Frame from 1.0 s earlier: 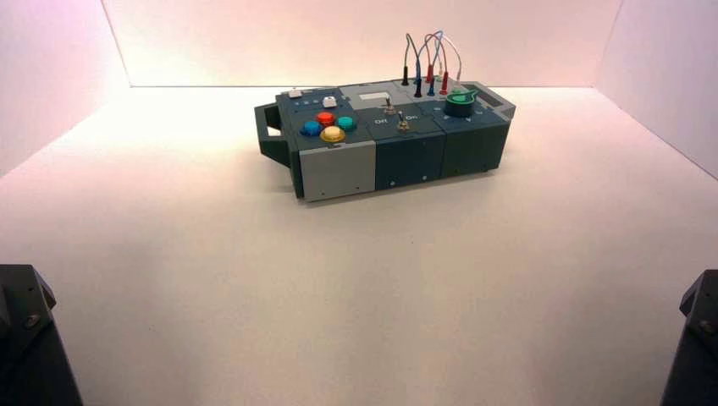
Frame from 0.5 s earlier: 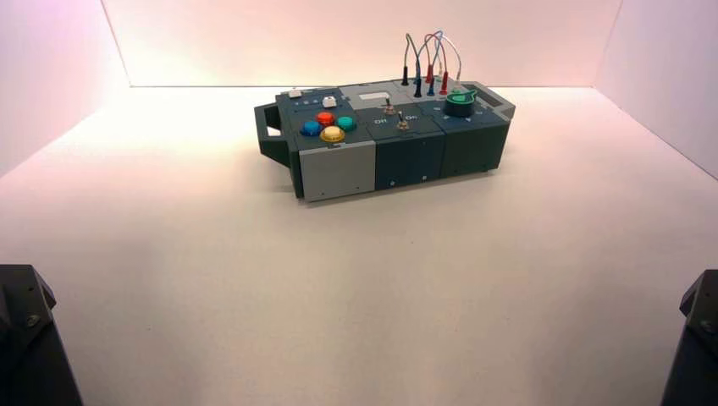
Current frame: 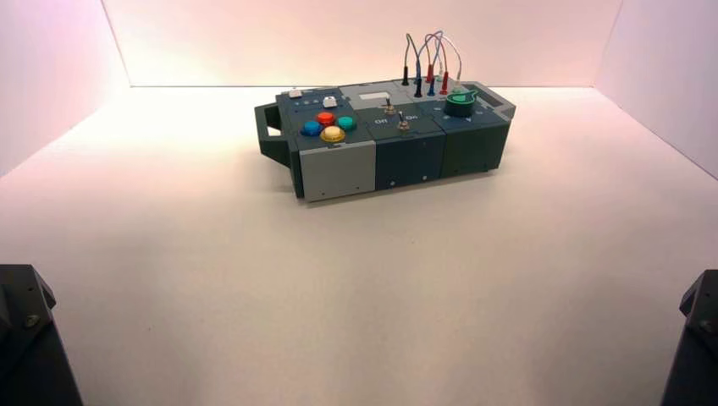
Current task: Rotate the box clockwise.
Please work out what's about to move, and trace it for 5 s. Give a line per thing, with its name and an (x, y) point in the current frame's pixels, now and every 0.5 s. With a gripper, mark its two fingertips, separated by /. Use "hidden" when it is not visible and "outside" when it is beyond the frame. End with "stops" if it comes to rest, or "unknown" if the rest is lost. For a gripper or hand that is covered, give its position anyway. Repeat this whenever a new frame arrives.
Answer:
robot's left gripper: outside outside (244, 54)/(244, 54) (322, 122)/(322, 122) (329, 172)/(329, 173) (335, 197)/(335, 197) (342, 211)/(342, 211) (314, 190)/(315, 190) (314, 187)/(314, 187) (318, 179)/(319, 179) (319, 181)/(319, 181)
robot's right gripper: outside outside outside outside (415, 7)/(416, 7) (400, 54)/(401, 54) (399, 76)/(400, 76) (404, 88)/(405, 88) (411, 85)/(412, 85) (418, 80)/(419, 80) (424, 83)/(425, 83)

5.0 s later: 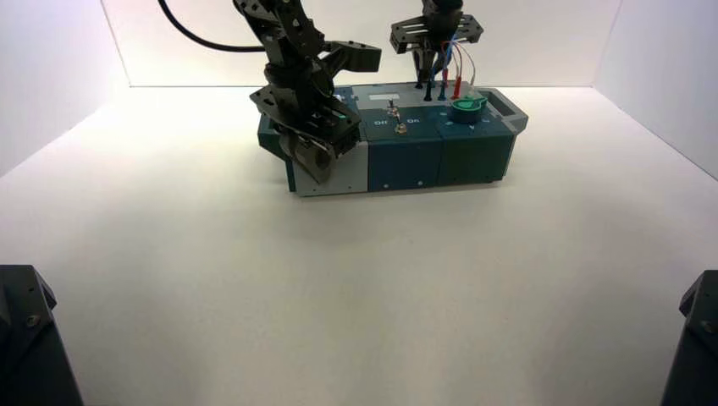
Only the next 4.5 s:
control box with buttons and wires: (389, 138) (386, 132) (385, 131) (383, 134) (382, 136) (380, 139) (374, 141) (368, 142) (356, 142) (356, 142)
robot's left gripper: (319, 181)/(319, 181) (305, 172)/(305, 172) (299, 168)/(299, 169) (295, 167)/(295, 167) (277, 155)/(277, 155) (279, 136)/(280, 136) (285, 129)/(286, 129) (288, 117)/(288, 118) (287, 106)/(288, 106) (250, 46)/(251, 46)
robot's right gripper: (424, 83)/(425, 83) (434, 91)/(435, 91) (441, 94)/(441, 94) (451, 103)/(452, 103) (462, 113)/(462, 113) (469, 125)/(470, 125) (470, 136)/(470, 136) (444, 151)/(444, 151) (447, 151)/(448, 150) (459, 76)/(460, 76)

